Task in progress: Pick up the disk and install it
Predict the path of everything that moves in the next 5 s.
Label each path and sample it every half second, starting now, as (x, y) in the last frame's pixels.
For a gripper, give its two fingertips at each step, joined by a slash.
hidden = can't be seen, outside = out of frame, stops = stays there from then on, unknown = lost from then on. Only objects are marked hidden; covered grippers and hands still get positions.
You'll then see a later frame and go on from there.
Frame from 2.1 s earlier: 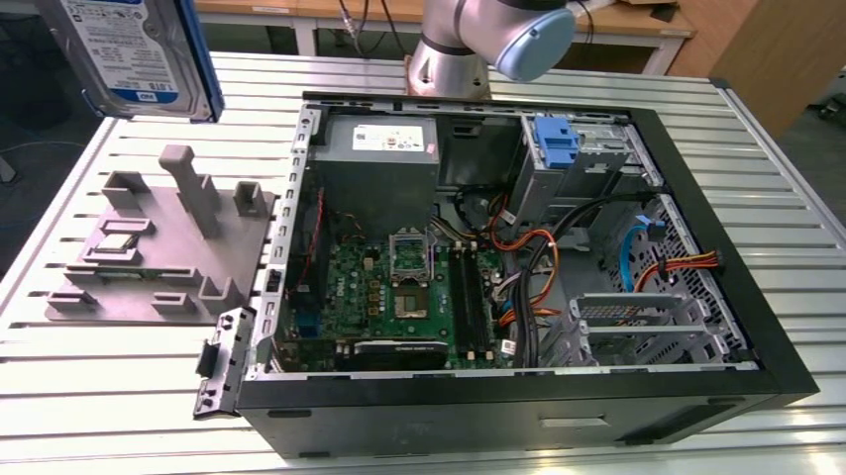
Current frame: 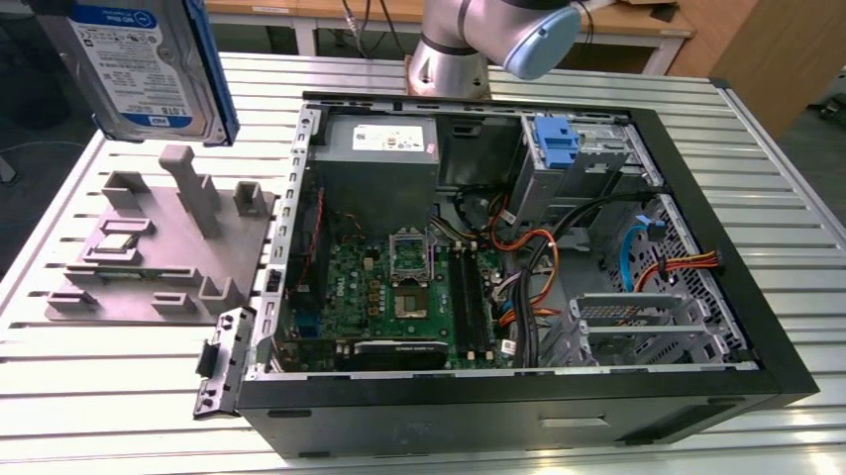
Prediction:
hard drive in blue caddy: (143, 63) (147, 67) (151, 71) (155, 74) (165, 75) (175, 77) (185, 78) (195, 78) (205, 79) (214, 79) (226, 80)
gripper: (65, 19)/(84, 2) (66, 24)/(85, 6) (76, 26)/(95, 8) (77, 31)/(95, 12) (85, 33)/(103, 14) (99, 34)/(116, 15) (116, 35)/(132, 16) (134, 36)/(148, 17) (151, 36)/(165, 18) (154, 37)/(168, 18) (161, 37)/(174, 18)

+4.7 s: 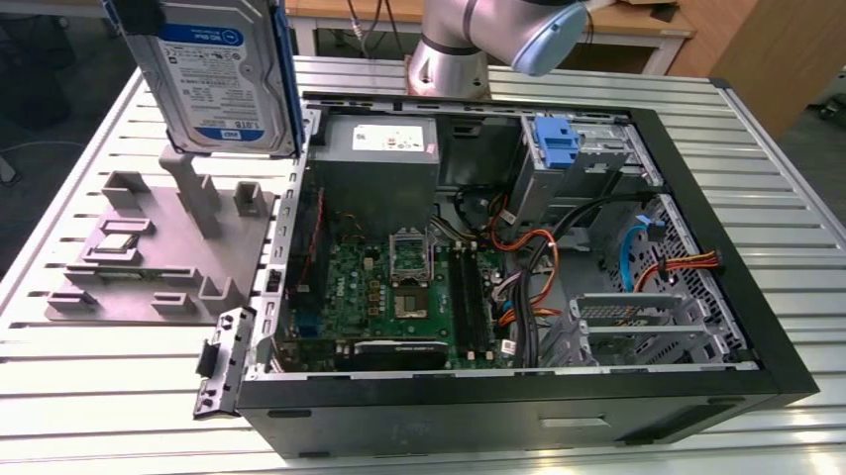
hard drive in blue caddy: (218, 79) (232, 80) (246, 80) (260, 81) (274, 82) (288, 83) (303, 84) (319, 84) (319, 92) (323, 98) (340, 100)
gripper: (155, 37)/(168, 18) (167, 37)/(180, 19) (181, 38)/(194, 19) (199, 39)/(211, 20) (221, 40)/(231, 22) (242, 42)/(251, 23) (262, 43)/(270, 24) (270, 45)/(277, 26) (268, 54)/(276, 34) (274, 58)/(281, 39) (298, 62)/(304, 43)

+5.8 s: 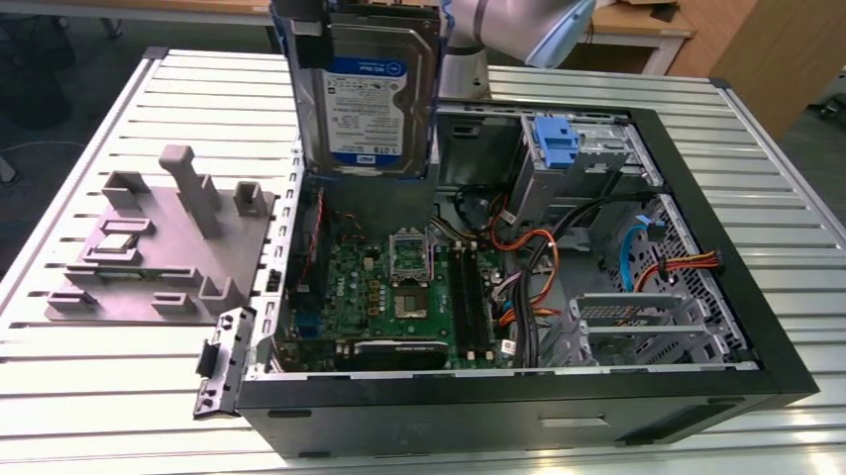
hard drive in blue caddy: (366, 104) (376, 108) (389, 110) (407, 111) (421, 113) (431, 114) (442, 114) (451, 116) (458, 118) (466, 120) (473, 122)
gripper: (324, 69)/(328, 49) (334, 73)/(337, 53) (348, 75)/(351, 55) (369, 76)/(370, 56) (384, 78)/(385, 58) (392, 79)/(392, 59) (405, 80)/(405, 60) (420, 81)/(419, 61) (423, 86)/(422, 65) (429, 89)/(427, 68) (440, 90)/(438, 69)

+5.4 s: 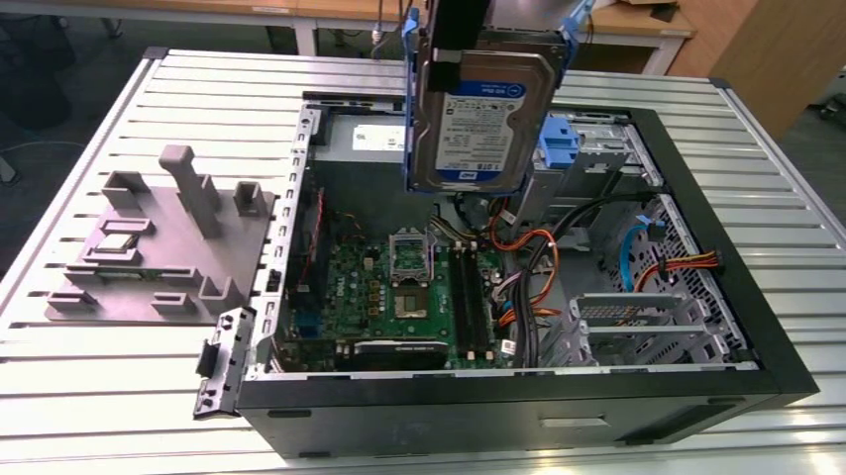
hard drive in blue caddy: (478, 124) (486, 124) (491, 125) (491, 126) (492, 128) (493, 131) (493, 131) (494, 133) (495, 138) (496, 143) (498, 148)
gripper: (447, 90)/(444, 70) (452, 90)/(449, 70) (458, 90)/(455, 70) (458, 90)/(455, 70) (459, 97)/(456, 76) (459, 97)/(456, 76) (459, 97)/(456, 76) (460, 98)/(456, 77) (460, 101)/(457, 79) (461, 108)/(458, 86) (463, 118)/(460, 95)

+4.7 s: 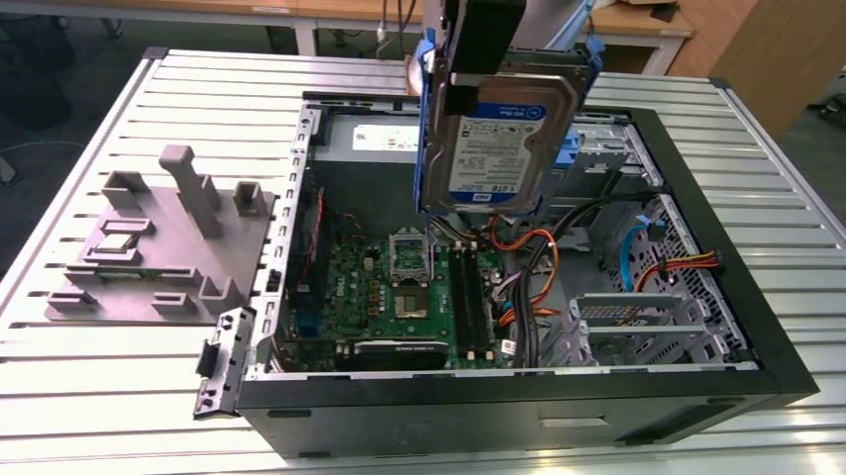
hard drive in blue caddy: (497, 145) (499, 150) (501, 155) (501, 156) (503, 156) (508, 156) (516, 157) (521, 165) (527, 172) (534, 178) (542, 183)
gripper: (462, 112)/(459, 90) (464, 122)/(460, 99) (464, 124)/(461, 101) (464, 125)/(461, 101) (465, 125)/(462, 101) (473, 125)/(469, 101) (482, 125)/(477, 102) (484, 134)/(479, 110) (490, 144)/(485, 119) (508, 148)/(502, 123) (515, 151)/(509, 124)

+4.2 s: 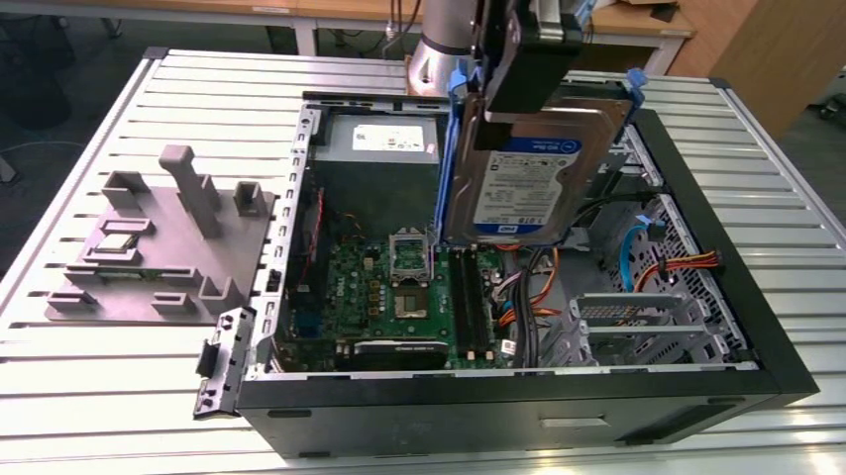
hard drive in blue caddy: (529, 175) (537, 180) (546, 185) (554, 190) (567, 197) (581, 202) (591, 209) (599, 216) (611, 220) (623, 224) (632, 228)
gripper: (497, 146)/(491, 121) (513, 151)/(507, 124) (515, 152)/(509, 125) (520, 163)/(514, 135) (534, 171)/(526, 142) (551, 176)/(542, 147) (564, 182)/(555, 152) (570, 192)/(561, 162) (581, 200)/(571, 168) (598, 203)/(587, 171) (609, 205)/(597, 173)

